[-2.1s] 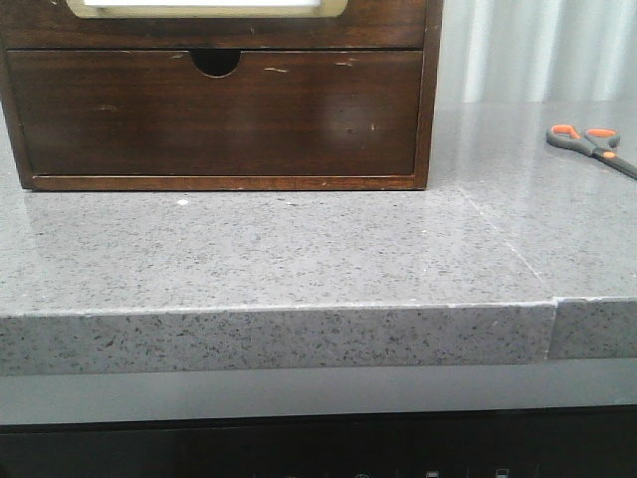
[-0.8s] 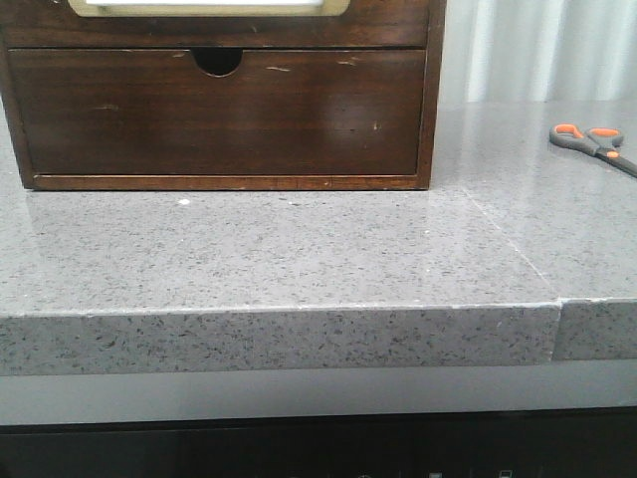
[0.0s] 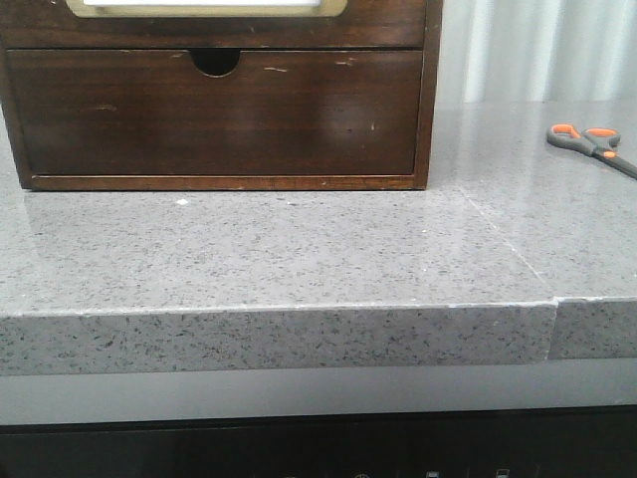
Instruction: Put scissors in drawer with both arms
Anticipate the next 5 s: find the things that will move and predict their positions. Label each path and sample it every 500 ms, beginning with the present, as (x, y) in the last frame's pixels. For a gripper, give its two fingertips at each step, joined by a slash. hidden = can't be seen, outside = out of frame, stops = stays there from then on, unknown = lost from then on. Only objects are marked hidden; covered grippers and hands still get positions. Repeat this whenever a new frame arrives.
left gripper: outside outside outside outside outside (104, 62)/(96, 0) (131, 35)/(125, 0) (139, 22)/(135, 0) (116, 19)/(113, 0) (79, 28)/(76, 0) (65, 71)/(58, 0)

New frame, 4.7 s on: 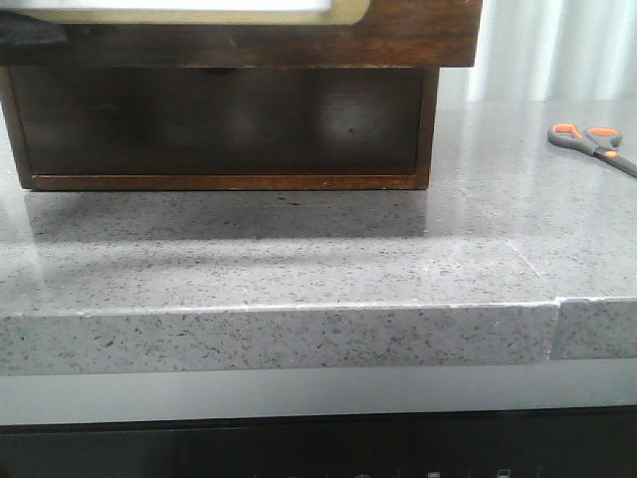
left gripper: (66, 35)/(63, 0) (65, 98)/(55, 0) outside outside outside outside outside outside outside outside outside

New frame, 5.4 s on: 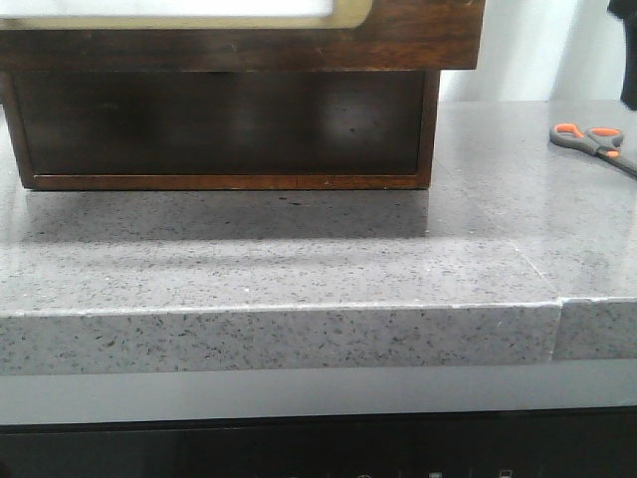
grey and orange scissors: (594, 146) (594, 146) (594, 146) (591, 125) (587, 85) hidden hidden hidden hidden hidden hidden
right gripper: (630, 108)/(635, 106) (603, 150)/(635, 147) (607, 166)/(635, 163) (618, 146)/(635, 146) (615, 101)/(632, 103) outside outside outside outside outside outside

